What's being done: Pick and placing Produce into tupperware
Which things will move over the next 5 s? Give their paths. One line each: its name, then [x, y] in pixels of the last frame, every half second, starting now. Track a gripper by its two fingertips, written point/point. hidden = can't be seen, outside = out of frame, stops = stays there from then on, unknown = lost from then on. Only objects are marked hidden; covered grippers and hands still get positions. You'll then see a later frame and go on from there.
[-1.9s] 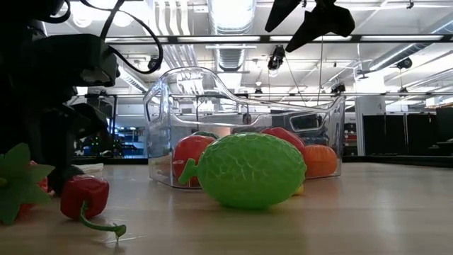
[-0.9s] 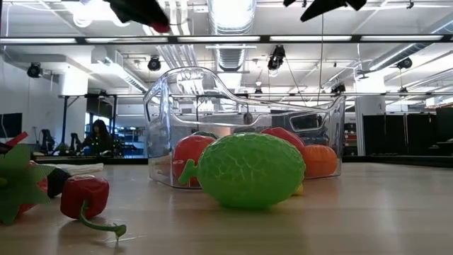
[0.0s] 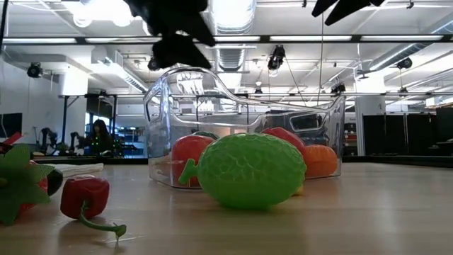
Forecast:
dark purple fruit: [48, 181] [48, 181] [47, 181] [47, 181] [47, 181] [45, 181] [93, 73] [132, 23] hidden hidden hidden
robot's left gripper: [212, 67]/[217, 47] [141, 71]/[129, 47] [66, 130]/[25, 110] [68, 173]/[24, 167] [67, 187]/[36, 188] [58, 190]/[42, 190] [54, 102]/[40, 94] [188, 20]/[189, 11] [224, 57]/[230, 45] [200, 53]/[204, 27] [74, 20]/outside
robot's right gripper: [315, 18]/[326, 25] [313, 23]/[325, 28] [315, 27]/[326, 32] [317, 36]/[329, 40] stops

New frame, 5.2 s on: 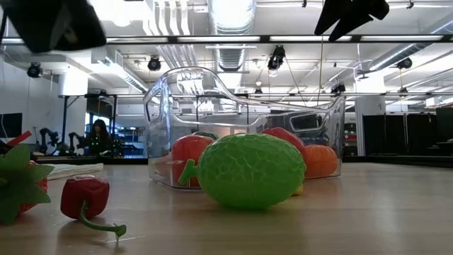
large strawberry with green leaves: [20, 185] [20, 185] [20, 185] [20, 185] [22, 185] [28, 185] [54, 182] [113, 179] stops
robot's left gripper: [39, 47]/outside [5, 107]/outside [52, 133]/outside [53, 167]/outside [55, 185]/outside [62, 194]/outside [49, 198]/[14, 199] [57, 179]/[33, 177] [91, 150]/[80, 136] [123, 142]/[106, 117] [136, 149]/[125, 128]
robot's right gripper: [317, 36]/[330, 41] [317, 37]/[330, 42] [317, 37]/[330, 42] [318, 39]/[331, 44] [320, 43]/[333, 48] [320, 46]/[334, 50] stops

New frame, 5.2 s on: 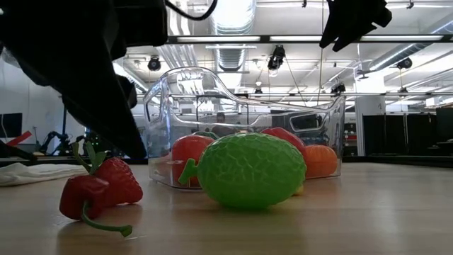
large strawberry with green leaves: [113, 179] [113, 179] [117, 181] [122, 181] [126, 178] [132, 177] [108, 94] hidden hidden hidden hidden
red pepper with long stem: [85, 200] [85, 200] [62, 206] [7, 220] stops
robot's left gripper: [141, 157]/[131, 137] [134, 166]/[121, 151] [121, 188]/[103, 179] [130, 193]/[114, 186] [139, 189]/[126, 189] [136, 195]/[128, 198] [106, 127]/[98, 118] [174, 38]/[178, 25] [193, 72]/[205, 51] [117, 31]/outside outside

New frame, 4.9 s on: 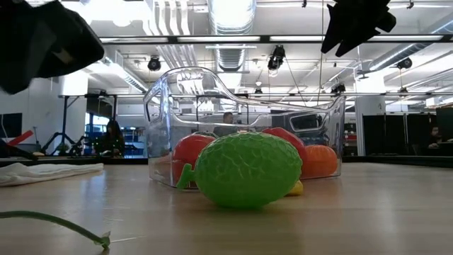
red pepper with long stem: [7, 217] [7, 217] [7, 219] [6, 223] [6, 220] [6, 220] [7, 205] [21, 144] [89, 109] [158, 75] [199, 54]
robot's left gripper: [11, 84]/outside [30, 122]/outside outside [12, 175]/outside [10, 212]/outside outside outside [8, 141]/outside [110, 27]/[105, 18] [197, 42]/[198, 37] [207, 63]/[212, 54]
robot's right gripper: [324, 53]/[337, 56] [324, 54]/[337, 57] [325, 56]/[338, 59] [327, 60]/[340, 62] [327, 60]/[340, 62] [327, 60]/[340, 62] [327, 60]/[340, 62] [327, 60]/[340, 62] [327, 60]/[340, 62] [333, 64]/[344, 67] [325, 61]/[337, 66]

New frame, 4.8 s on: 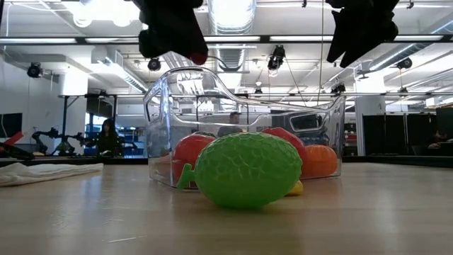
robot's left gripper: [203, 59]/[206, 53] [211, 59]/[218, 45] [126, 38]/[100, 8] [205, 26]/outside [254, 19]/outside [222, 55]/[218, 34] [208, 47]/[192, 22] [181, 59]/[152, 41] [170, 71]/[147, 60] [239, 25]/[238, 14] [241, 32]/[239, 2]
robot's right gripper: [330, 63]/[342, 67] [320, 59]/[333, 64] [319, 59]/[333, 64] [324, 60]/[336, 66] [336, 55]/[345, 63] [354, 65]/[362, 75] [322, 28]/[334, 45] [314, 20]/[330, 40] [302, 2]/[315, 26] outside/[315, 18] outside/[327, 16]

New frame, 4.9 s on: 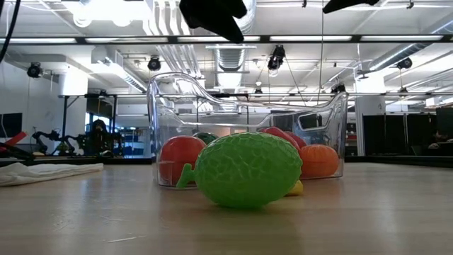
light green melon: [246, 171] [246, 171] [246, 171] [246, 171] [246, 171] [248, 171] [249, 171] [244, 171] [238, 164] [239, 72] [231, 40]
clear plastic container: [243, 137] [241, 138] [239, 138] [237, 138] [237, 138] [237, 138] [236, 138] stops
robot's left gripper: [242, 39]/[245, 17] [248, 42]/outside [243, 107]/[234, 81] [244, 127]/[239, 111] [247, 108]/[242, 86] [251, 153]/[248, 153] [250, 162]/[246, 167] [246, 165]/[241, 173] [244, 166]/[240, 172] [244, 82]/[239, 60] [231, 36]/[239, 28]
robot's right gripper: outside/[323, 13] [337, 17]/[344, 34] [343, 20]/[350, 37] [343, 20]/[350, 38] [344, 21]/[351, 38] [347, 28]/[353, 44] stops

